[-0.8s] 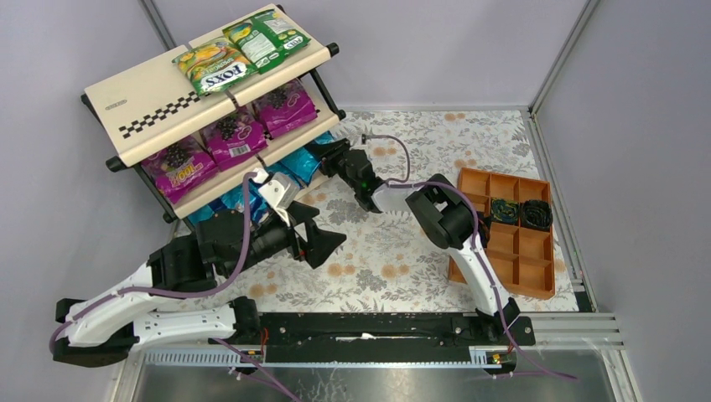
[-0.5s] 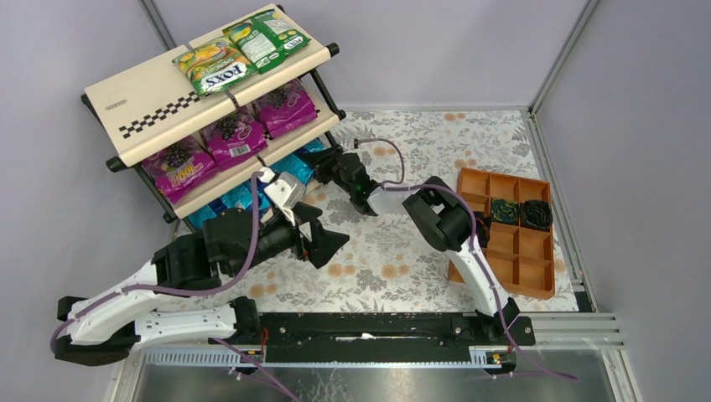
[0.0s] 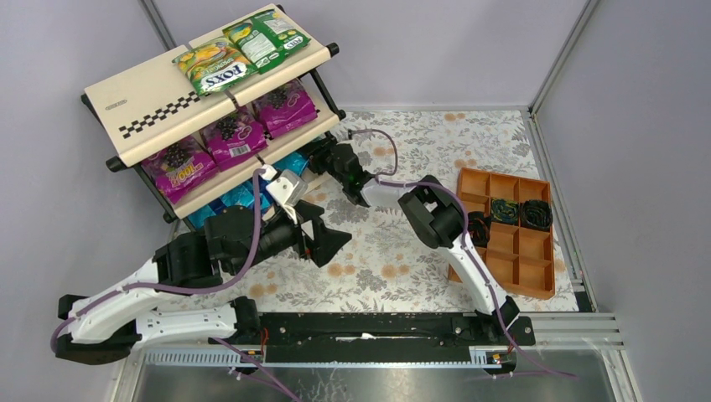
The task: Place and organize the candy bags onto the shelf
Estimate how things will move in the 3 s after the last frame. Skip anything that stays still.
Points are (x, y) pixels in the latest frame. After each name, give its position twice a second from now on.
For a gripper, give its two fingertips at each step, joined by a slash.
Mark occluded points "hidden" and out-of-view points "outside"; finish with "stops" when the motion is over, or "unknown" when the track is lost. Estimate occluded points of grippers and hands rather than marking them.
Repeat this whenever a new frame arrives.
blue candy bag: (293, 157) (302, 157) (310, 152) (315, 150) (319, 149) stops
robot's left gripper: (325, 210)/(351, 233) (329, 212)/(354, 235) (340, 213)/(365, 236) (345, 214)/(370, 238) (346, 211)/(372, 234) (329, 173)/(362, 196) (290, 130)/(329, 153)
robot's right gripper: (296, 145)/(299, 151) (307, 148)/(314, 161) (312, 159)/(321, 173) (309, 161)/(313, 166) (324, 176)/(339, 187) (387, 189)/(414, 183) (487, 159)/(525, 143)

